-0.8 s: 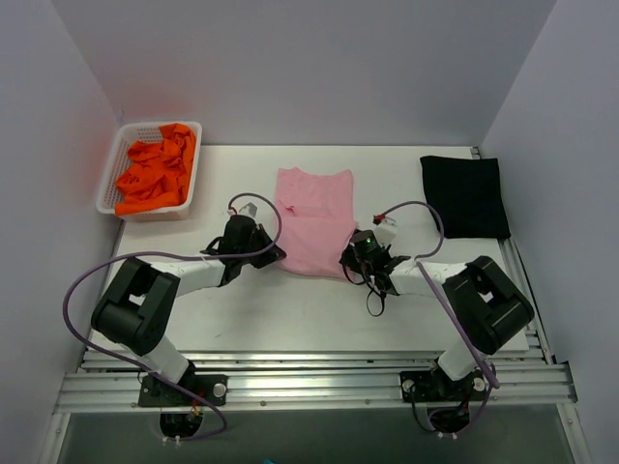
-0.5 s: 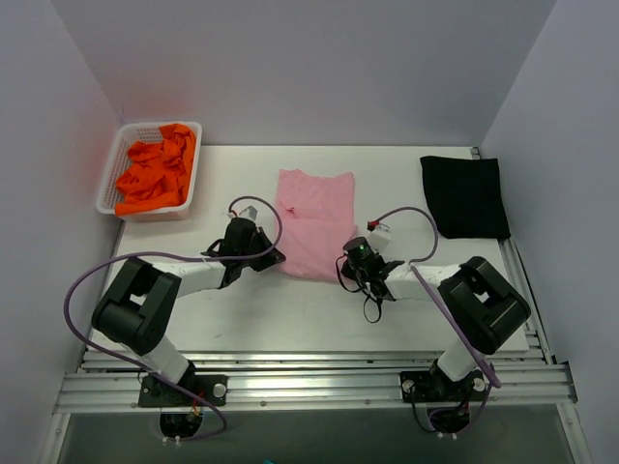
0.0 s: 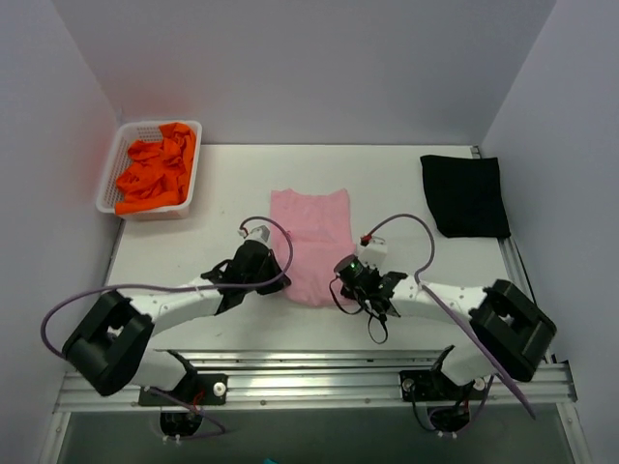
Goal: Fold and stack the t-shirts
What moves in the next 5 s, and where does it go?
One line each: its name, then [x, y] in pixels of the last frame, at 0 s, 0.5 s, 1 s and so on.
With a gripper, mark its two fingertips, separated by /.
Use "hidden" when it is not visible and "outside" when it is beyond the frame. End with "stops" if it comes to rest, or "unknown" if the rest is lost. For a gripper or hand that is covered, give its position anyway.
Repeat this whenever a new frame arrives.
pink t-shirt: [312, 247] [313, 235] [310, 224] [309, 217] [309, 217] [299, 213] [312, 202] [345, 189] [426, 177] [454, 179] [455, 180]
robot's left gripper: [289, 281]/[289, 281] [279, 252]/[279, 252] [270, 218]/[270, 218] [247, 186]/[263, 169] [234, 162]/[254, 149] [231, 176]/[252, 163] [227, 186]/[247, 172] [229, 185]/[248, 171] [232, 189]/[251, 176] stops
robot's right gripper: [347, 285]/[349, 285] [355, 253]/[357, 254] [345, 218]/[348, 219] [374, 169]/[403, 184] [327, 212]/[357, 221] [320, 208]/[333, 212] [330, 199]/[332, 200] [372, 177]/[374, 177] [458, 159]/[460, 160] [476, 170]/[501, 191] [441, 157]/[473, 177]

